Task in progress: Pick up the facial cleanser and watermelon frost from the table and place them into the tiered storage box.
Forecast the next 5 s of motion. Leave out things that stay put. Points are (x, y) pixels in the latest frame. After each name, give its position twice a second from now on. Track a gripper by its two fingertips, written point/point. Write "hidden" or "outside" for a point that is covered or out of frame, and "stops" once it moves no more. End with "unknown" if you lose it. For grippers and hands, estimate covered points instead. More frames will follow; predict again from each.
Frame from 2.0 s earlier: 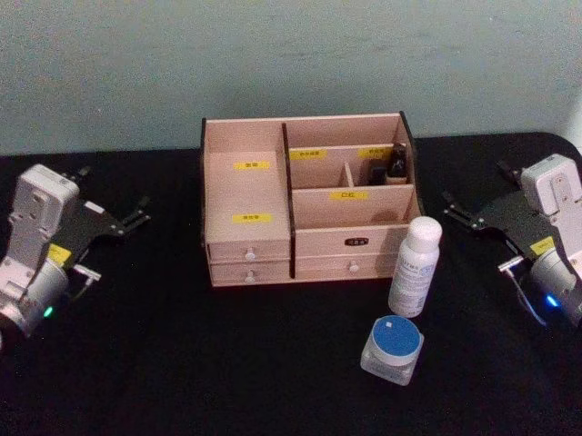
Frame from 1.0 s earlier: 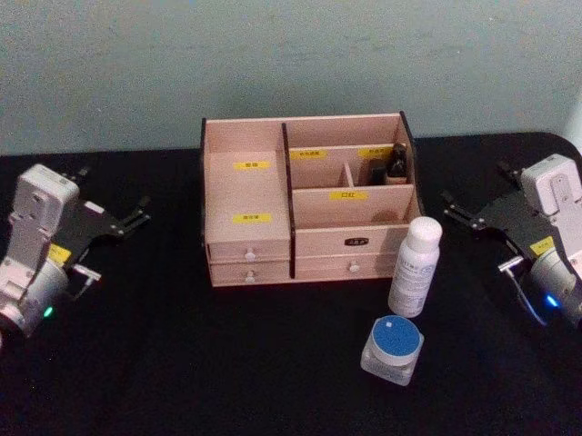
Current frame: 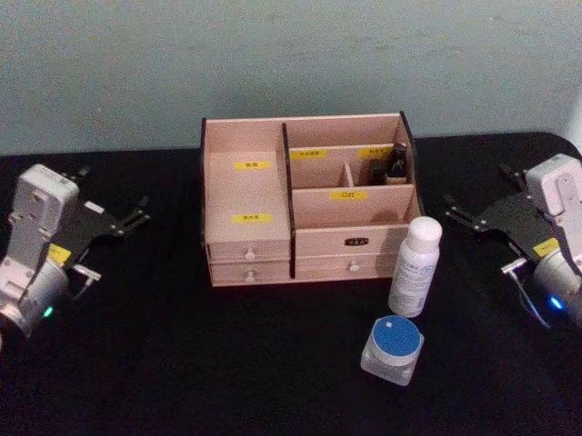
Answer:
white spray bottle: (415, 268) (415, 268) (415, 268) (415, 268) (415, 268) (415, 268) (416, 268) (416, 267) (413, 228) (393, 153) (359, 122)
robot's right gripper: (450, 198)/(502, 168) (464, 251)/(516, 220) (442, 302)/(487, 263) (403, 284)/(451, 256) (394, 271)/(444, 248) (391, 271)/(440, 247) (398, 266)/(433, 250) (401, 265)/(430, 251) (397, 226)/(428, 208) (373, 147)/(404, 126) (335, 122)/(363, 103)

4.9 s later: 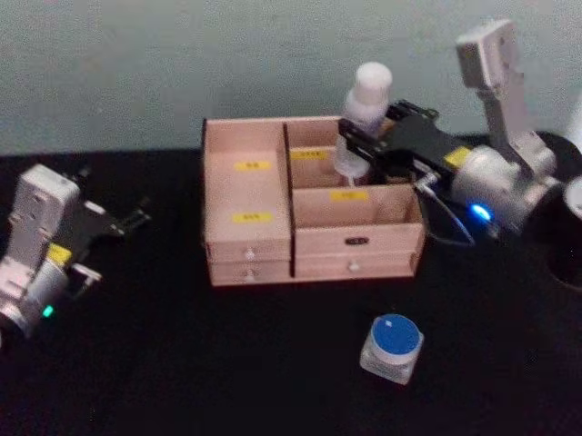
white spray bottle: (363, 121) (343, 126) (335, 129) (332, 144) (329, 154) (326, 161) stops
robot's right gripper: (342, 122)/(371, 102) (322, 126)/(349, 109) (319, 129)/(346, 113) (317, 143)/(343, 127) (314, 164)/(340, 148) (313, 168)/(341, 151) (306, 172)/(349, 146) (311, 165)/(355, 136) (344, 231)/(382, 187) (371, 335)/(399, 283) (378, 349)/(406, 298)

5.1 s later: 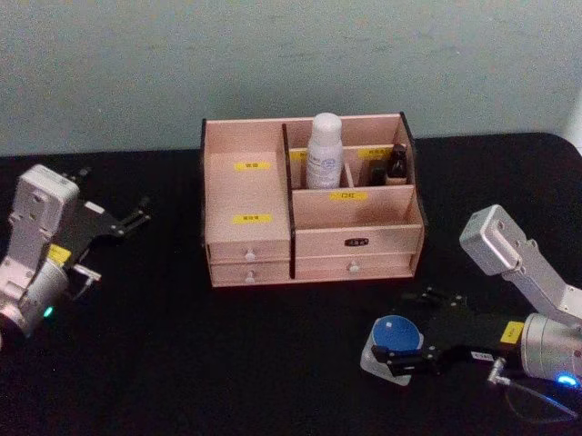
clear jar with blue lid: (393, 351) (393, 351) (393, 351) (393, 351) (391, 350) (386, 347) (371, 314) (322, 237) (268, 172) (243, 164) (244, 176)
robot's right gripper: (377, 350)/(405, 299) (378, 356)/(406, 306) (378, 366)/(406, 316) (380, 367)/(408, 317) (382, 359)/(402, 322) (382, 359)/(402, 322) (365, 322)/(385, 283) (313, 236)/(336, 199) (260, 177)/(282, 144) (233, 169)/(255, 138) (234, 180)/(256, 151)

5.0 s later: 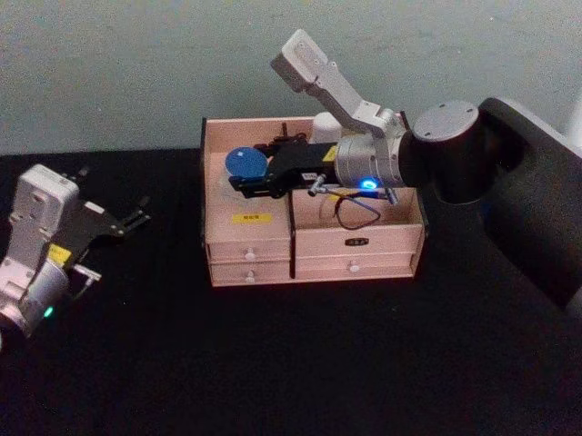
robot's right gripper: (234, 180)/(256, 151) (235, 181)/(257, 151) (232, 186)/(261, 146) (226, 159)/(257, 116) (313, 120)/(362, 77) (454, 164)/(516, 142) (454, 204)/(512, 188) (449, 214)/(506, 198) stops

